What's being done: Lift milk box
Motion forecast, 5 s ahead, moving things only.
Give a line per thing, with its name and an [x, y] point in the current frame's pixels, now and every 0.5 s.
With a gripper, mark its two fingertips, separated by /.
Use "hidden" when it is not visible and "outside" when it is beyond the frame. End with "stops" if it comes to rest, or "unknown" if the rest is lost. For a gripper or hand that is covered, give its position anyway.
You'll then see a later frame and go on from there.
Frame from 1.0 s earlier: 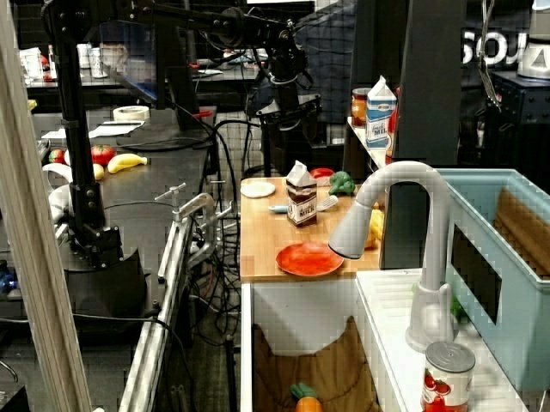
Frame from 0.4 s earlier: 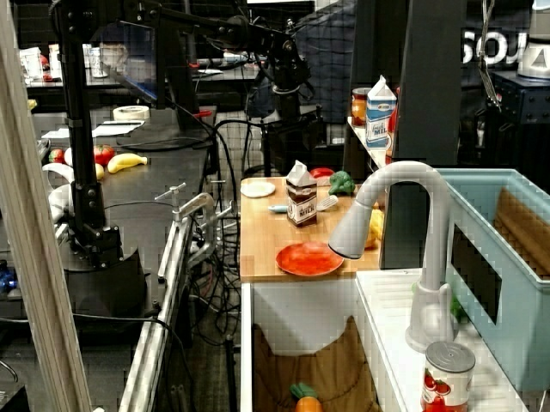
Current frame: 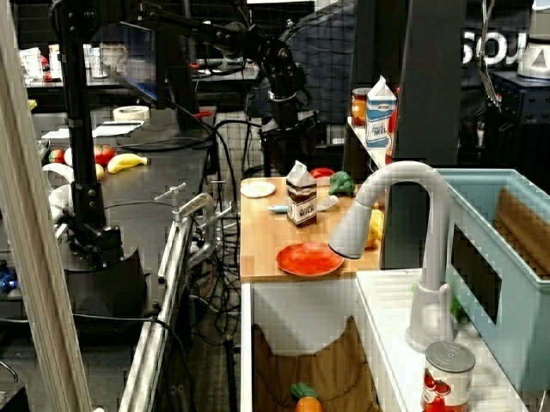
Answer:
brown and white milk carton: [302, 196] [299, 196] [296, 197] [294, 189] [293, 175] [292, 161] [287, 88] [266, 54] [254, 46] stops
black robot gripper: [280, 164]/[308, 156] [277, 174]/[305, 166] [274, 183]/[302, 176] [272, 179]/[300, 171] [270, 166]/[298, 157] [268, 152]/[296, 143] [261, 80]/[290, 69] [240, 45]/[269, 32] [229, 37]/[258, 24] stops

